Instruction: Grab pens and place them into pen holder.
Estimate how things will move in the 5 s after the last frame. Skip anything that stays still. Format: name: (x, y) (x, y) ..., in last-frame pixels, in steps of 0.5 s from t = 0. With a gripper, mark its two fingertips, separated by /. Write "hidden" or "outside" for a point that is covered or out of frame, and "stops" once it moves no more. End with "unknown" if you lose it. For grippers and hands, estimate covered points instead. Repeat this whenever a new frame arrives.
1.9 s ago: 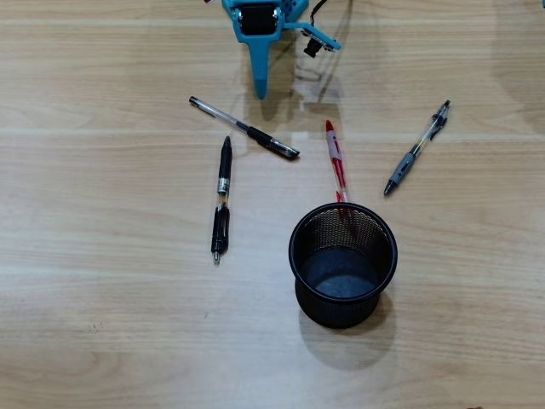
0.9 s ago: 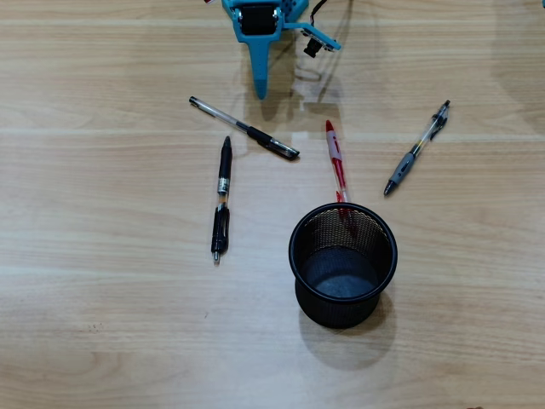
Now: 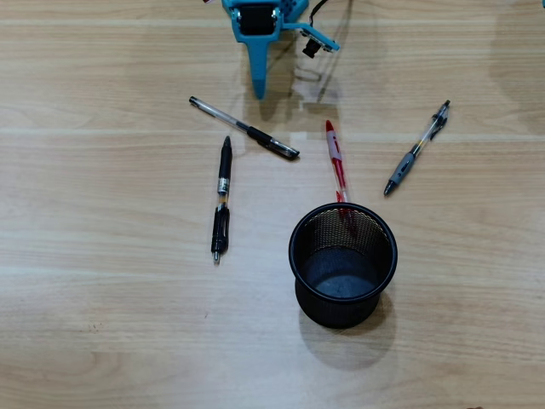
black retractable pen: (222, 201) (222, 201) (222, 201) (222, 201) (222, 201) (222, 201) (222, 201) (229, 200) (228, 179) (207, 108) (222, 38)
blue gripper: (260, 99)/(261, 95) (247, 87)/(249, 85) (237, 116)/(242, 115) (224, 144)/(237, 144) (199, 167)/(236, 167) (204, 178)/(240, 177) (210, 190)/(244, 188) (221, 197)/(245, 194) (222, 180)/(235, 179) (202, 111)/(219, 112) (215, 45)/(238, 45)

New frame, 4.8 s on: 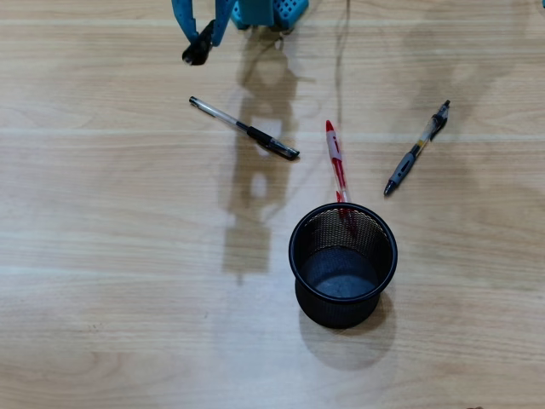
black retractable pen: (199, 46) (255, 26) (309, 166) (327, 250) (342, 279) stops
blue gripper: (194, 43)/(215, 44) (245, 48)/(272, 46) (296, 181)/(320, 173) (311, 249)/(341, 240) (307, 257)/(343, 249) (265, 147)/(294, 142) (244, 58)/(252, 60) (241, 83)/(252, 75) (238, 108)/(252, 90) (236, 133)/(252, 106) (235, 146)/(250, 120)

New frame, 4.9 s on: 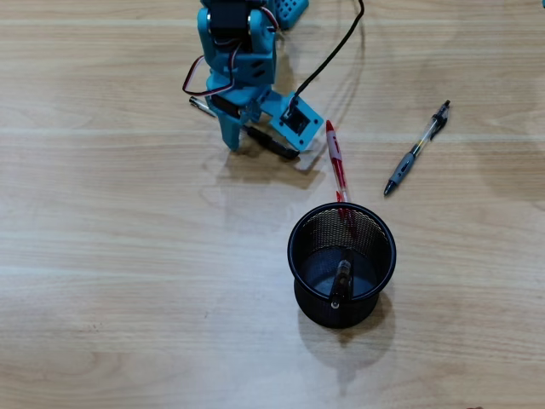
clear pen with black cap: (244, 128) (246, 125) (243, 118) (235, 74) (297, 58) (315, 89) (315, 169) (321, 236) (326, 273) stops
blue gripper: (233, 149)/(250, 119) (243, 134)/(250, 122) (240, 129)/(247, 117) (227, 79)/(240, 73) (280, 75)/(300, 73) (307, 107)/(329, 101) (307, 179)/(327, 174) (291, 201)/(323, 193) (296, 181)/(323, 175) (327, 122)/(335, 122) (337, 107)/(346, 108)

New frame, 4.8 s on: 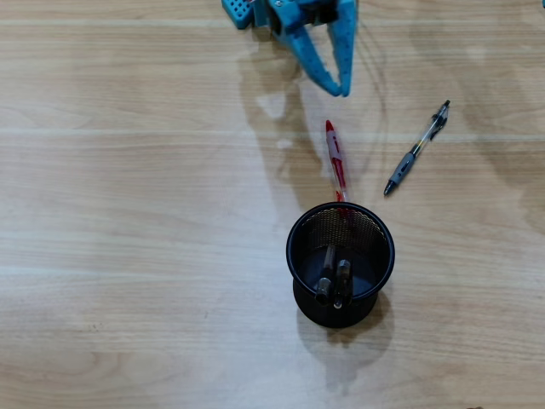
red pen: (341, 179) (341, 179) (341, 179) (341, 179) (341, 179) (342, 179) (351, 176) (350, 161) (343, 141) (341, 136) (341, 136)
blue gripper: (336, 95)/(345, 95) (339, 122)/(347, 122) (324, 152)/(349, 146) (314, 172)/(352, 161) (326, 186)/(358, 175) (336, 197)/(362, 185) (347, 188)/(362, 182) (341, 178)/(359, 173) (329, 171)/(357, 162) (314, 139)/(353, 131) (319, 121)/(356, 115)

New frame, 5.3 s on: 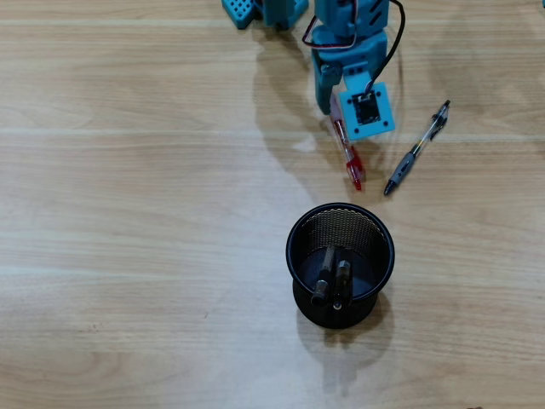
red pen: (341, 136) (341, 136) (346, 134) (354, 115) (355, 75) (360, 59) (355, 126) (341, 186) (329, 212) (316, 238) (311, 249)
blue gripper: (327, 114)/(360, 110) (320, 127)/(357, 120) (332, 131)/(357, 126) (343, 117)/(357, 113) (337, 87)/(356, 82) (343, 91)/(366, 85) (340, 160)/(364, 154) (348, 174)/(369, 170) (370, 134)/(386, 132) (392, 93)/(403, 94) (423, 84)/(431, 85)

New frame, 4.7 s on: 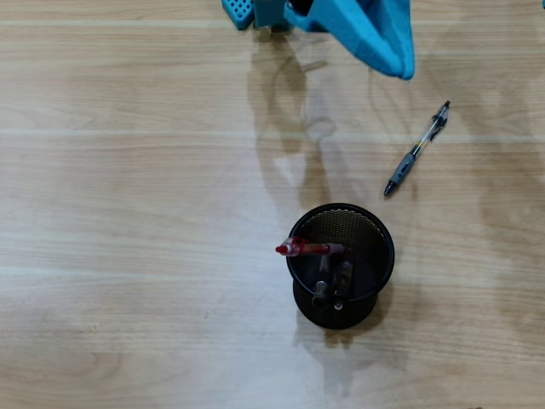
pen with gray grip: (417, 148) (417, 148) (417, 148) (417, 148) (417, 148) (417, 148) (417, 148) (418, 149) (425, 150) (431, 152) (415, 137)
blue gripper: (401, 77)/(410, 78) (438, 89)/(445, 89) (457, 104)/(461, 102) (449, 112)/(450, 108) (440, 113)/(446, 110) (420, 119)/(442, 120) (392, 112)/(441, 122) (394, 130)/(440, 142) (407, 137)/(441, 145) (420, 143)/(441, 149) (409, 132)/(423, 135)

